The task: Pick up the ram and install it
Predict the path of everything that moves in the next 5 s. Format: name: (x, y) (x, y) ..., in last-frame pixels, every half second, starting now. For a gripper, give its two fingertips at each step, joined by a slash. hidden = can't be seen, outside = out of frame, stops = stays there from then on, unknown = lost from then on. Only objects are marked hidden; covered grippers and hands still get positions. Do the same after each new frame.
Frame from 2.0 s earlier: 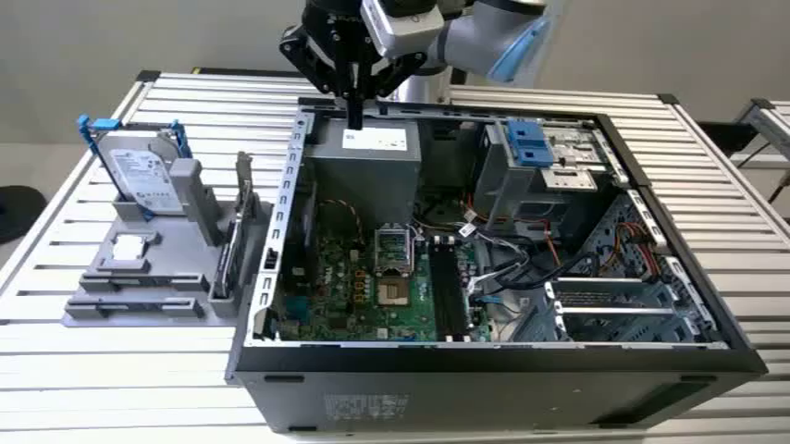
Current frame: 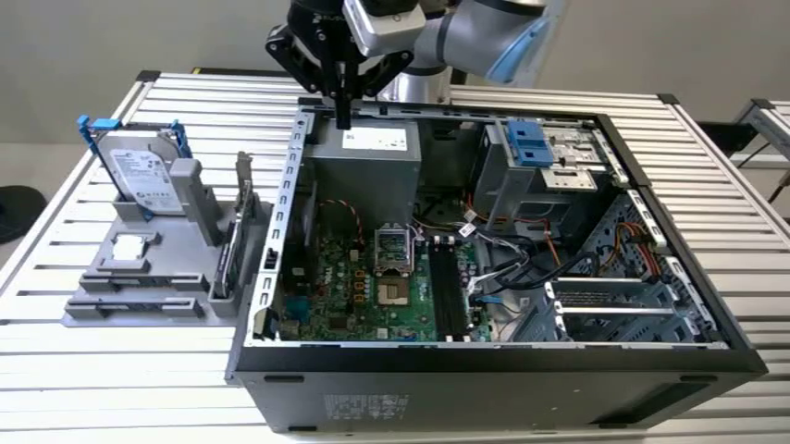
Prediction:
gripper: (346, 123)/(346, 123) (338, 123)/(338, 123) (329, 123)/(329, 123) (321, 122)/(321, 122) (314, 122)/(314, 122) (307, 122)/(307, 122) (298, 122)/(298, 122) (289, 121)/(289, 121) (280, 121)/(280, 121) (269, 121)/(269, 121) (259, 120)/(259, 120)

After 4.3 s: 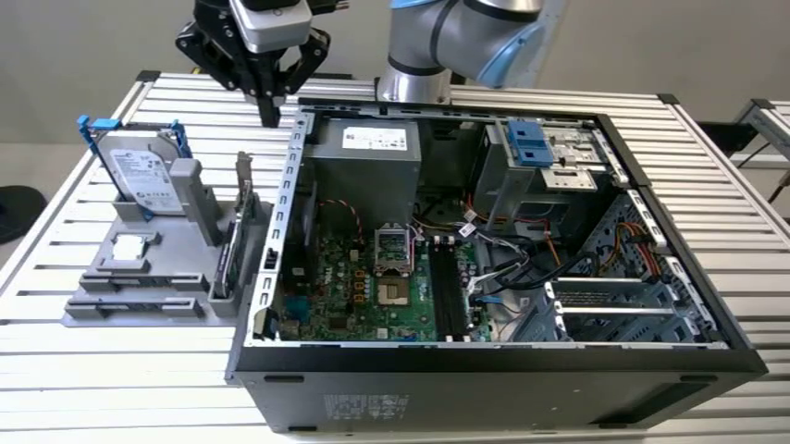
gripper: (273, 121)/(273, 121) (263, 120)/(263, 120) (253, 120)/(253, 120) (244, 120)/(244, 120) (234, 120)/(234, 120) (224, 119)/(224, 119) (215, 119)/(215, 119) (207, 119)/(207, 119) (198, 118)/(198, 118) (189, 118)/(189, 118) (179, 118)/(179, 118)

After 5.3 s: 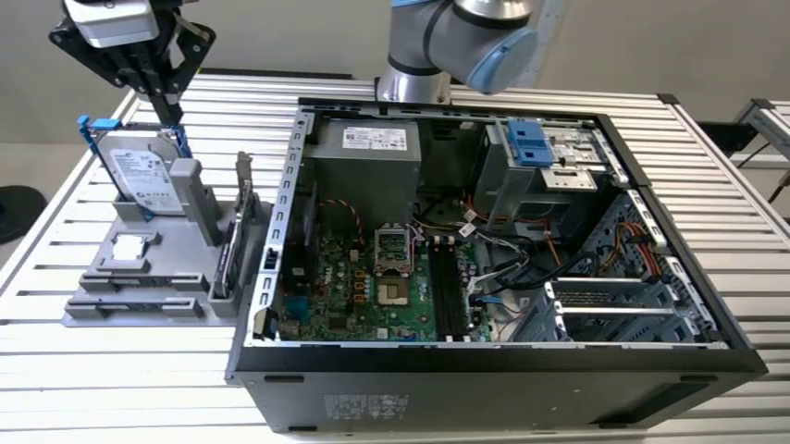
gripper: (173, 118)/(173, 118) (163, 118)/(163, 118) (152, 117)/(152, 117) (142, 117)/(142, 117) (133, 117)/(133, 117) (124, 117)/(124, 117) (115, 116)/(115, 116) (110, 116)/(110, 116) (109, 117)/(109, 117) (107, 120)/(107, 120) (104, 125)/(104, 125)

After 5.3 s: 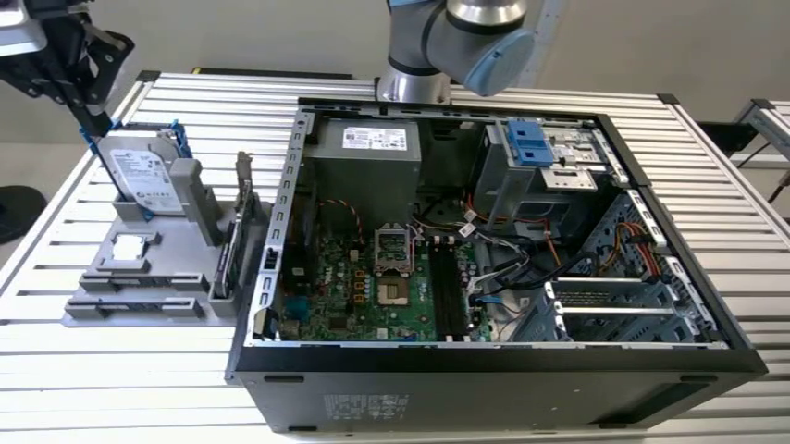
gripper: (101, 129)/(101, 129) (96, 136)/(96, 136) (91, 143)/(91, 143) (85, 151)/(85, 151) (80, 159)/(80, 159) (75, 166)/(75, 166) (71, 173)/(71, 173) stops

